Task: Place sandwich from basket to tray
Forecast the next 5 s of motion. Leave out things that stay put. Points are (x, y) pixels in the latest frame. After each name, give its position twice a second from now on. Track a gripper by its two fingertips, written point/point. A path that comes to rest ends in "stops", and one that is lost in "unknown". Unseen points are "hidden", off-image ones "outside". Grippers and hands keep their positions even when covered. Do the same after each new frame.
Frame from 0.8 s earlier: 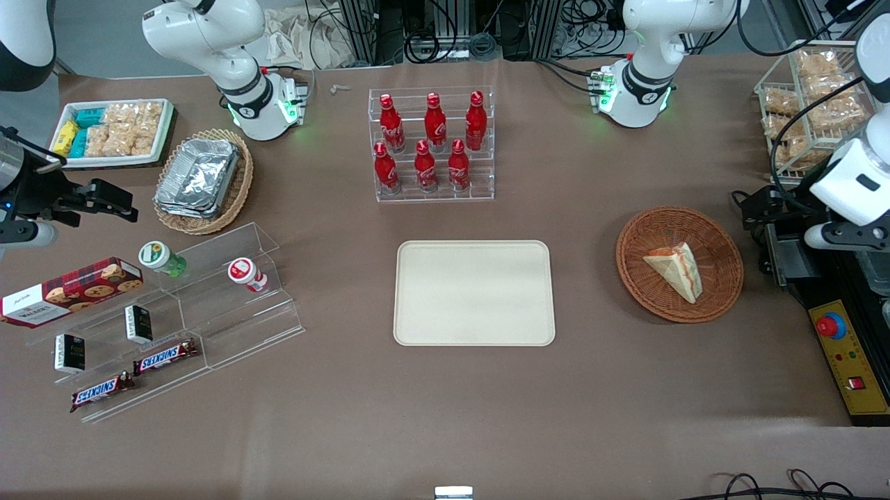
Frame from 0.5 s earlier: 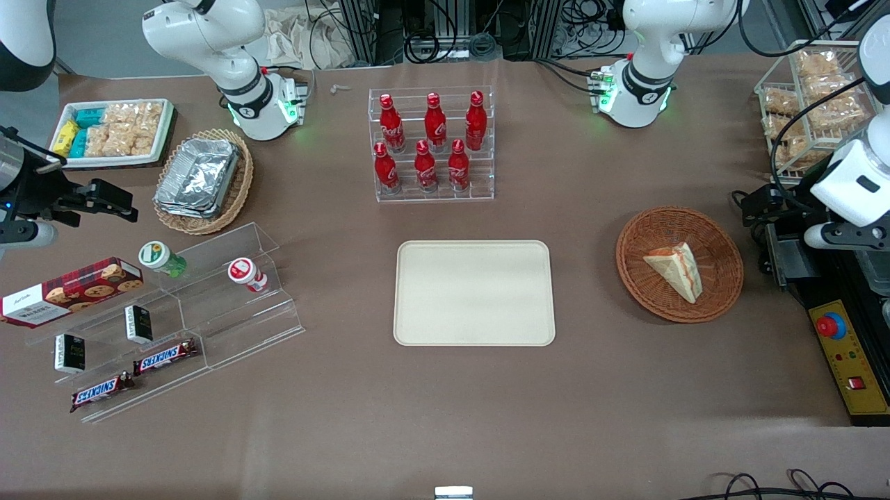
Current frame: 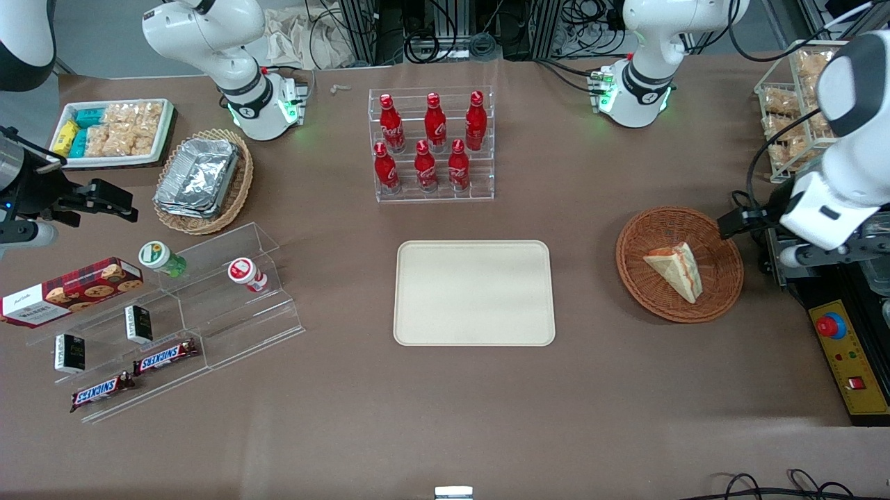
triangular sandwich: (677, 269) (677, 269) (677, 269) (677, 269) (677, 269) (677, 269) (680, 271) (714, 238) (707, 221) (595, 249) (545, 287)
gripper: (721, 236)/(771, 229) (692, 237)/(731, 222) (685, 246)/(718, 227) (677, 259)/(705, 237) (672, 267)/(696, 243) (664, 269)/(684, 250) (667, 265)/(677, 257) (704, 226)/(712, 222) (701, 199)/(711, 197) (587, 227)/(595, 227) (536, 271)/(543, 271)

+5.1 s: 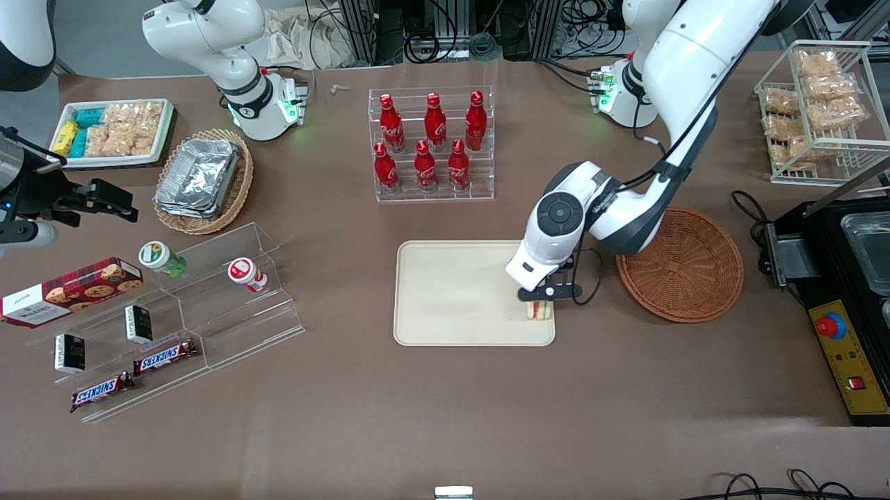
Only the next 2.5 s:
gripper: (535, 274)/(542, 273) (534, 281)/(541, 281) (521, 285)/(551, 283) (537, 286)/(577, 279) (607, 262)/(653, 257) (689, 217)/(740, 224)

